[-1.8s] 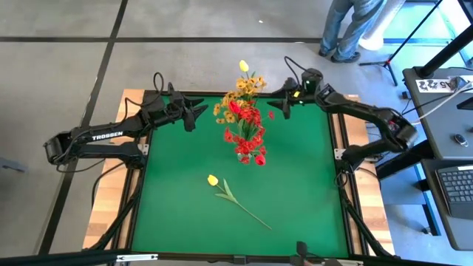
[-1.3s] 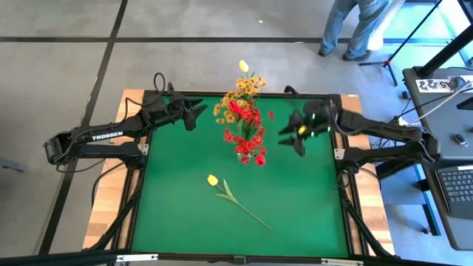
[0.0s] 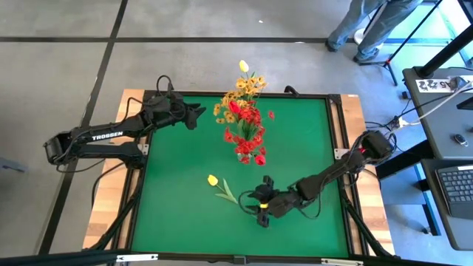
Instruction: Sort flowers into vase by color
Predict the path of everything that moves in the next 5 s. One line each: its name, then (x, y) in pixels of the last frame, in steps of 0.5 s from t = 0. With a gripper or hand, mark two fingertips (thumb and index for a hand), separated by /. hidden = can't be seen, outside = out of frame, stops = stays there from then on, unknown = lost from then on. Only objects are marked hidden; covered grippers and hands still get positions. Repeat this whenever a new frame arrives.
yellow tulip with green stem: (234, 199) (234, 198) (235, 196) (236, 194) (240, 192) (246, 169) (247, 128) (247, 105) (246, 101) (245, 98) (244, 93)
passer-by's hand: outside outside outside outside outside outside outside (353, 4)/(356, 7) outside outside (294, 4)/(298, 7)
robot's left gripper: (200, 105)/(205, 109) (200, 107)/(205, 110) (201, 111)/(206, 114) (202, 111)/(206, 114) (201, 111)/(206, 114) (202, 113)/(207, 116) (199, 103)/(201, 108) (205, 105)/(202, 115) (243, 98)/(243, 109) (249, 95)/(250, 103) (249, 96)/(249, 97)
robot's right gripper: (246, 205)/(248, 195) (238, 207)/(241, 198) (238, 203)/(241, 195) (245, 200)/(245, 200) (251, 191)/(251, 190) (252, 173)/(252, 173) (254, 127)/(254, 127) (254, 110)/(254, 110) (254, 108)/(254, 108) (253, 110)/(253, 110) (253, 108)/(254, 105)

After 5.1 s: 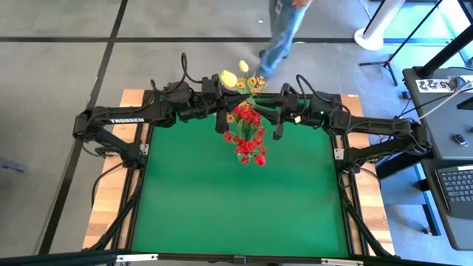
yellow tulip with green stem: (244, 93) (244, 93) (244, 95) (245, 96) (246, 96) (255, 90) (268, 88) (273, 89) (276, 84) (271, 86) (264, 91)
passer-by's hand: (294, 4)/(298, 7) (251, 21)/(252, 27) outside outside outside outside outside outside outside outside outside
robot's left gripper: (248, 95)/(248, 96) (246, 93)/(246, 93) (247, 95)/(247, 95) (247, 99)/(247, 99) (247, 99)/(247, 99) (240, 96)/(242, 101) (228, 93)/(230, 100) (224, 91)/(228, 98) stops
robot's right gripper: (254, 108)/(255, 103) (257, 111)/(260, 99) (250, 112)/(253, 101) (250, 109)/(252, 103) (252, 108)/(252, 108) (259, 100)/(259, 100) (269, 94)/(269, 94) (272, 106)/(272, 106) (279, 84)/(279, 84) (269, 92)/(269, 92) (261, 95)/(261, 95)

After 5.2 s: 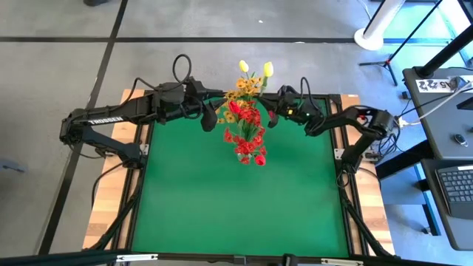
yellow tulip with green stem: (260, 92) (257, 98) (256, 101) stops
robot's left gripper: (222, 93)/(226, 100) (222, 93)/(226, 100) (220, 94)/(224, 100) (213, 88)/(218, 95) (200, 99)/(202, 102) (197, 122)/(197, 122) (195, 129)/(195, 130) (193, 137)/(193, 137) stops
robot's right gripper: (258, 97)/(258, 97) (254, 103)/(254, 103) (251, 112)/(253, 106) (258, 116)/(262, 105) (277, 114)/(283, 102) (296, 121)/(298, 117) (305, 123)/(306, 122) (302, 128)/(302, 128) (300, 132)/(300, 131) (301, 128)/(301, 127) (301, 128)/(301, 127)

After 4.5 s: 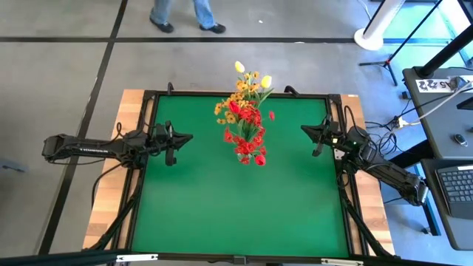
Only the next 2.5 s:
passer-by's hand: outside outside outside (306, 37)/(302, 41) (359, 52)/(355, 56) (401, 64)/(397, 69)

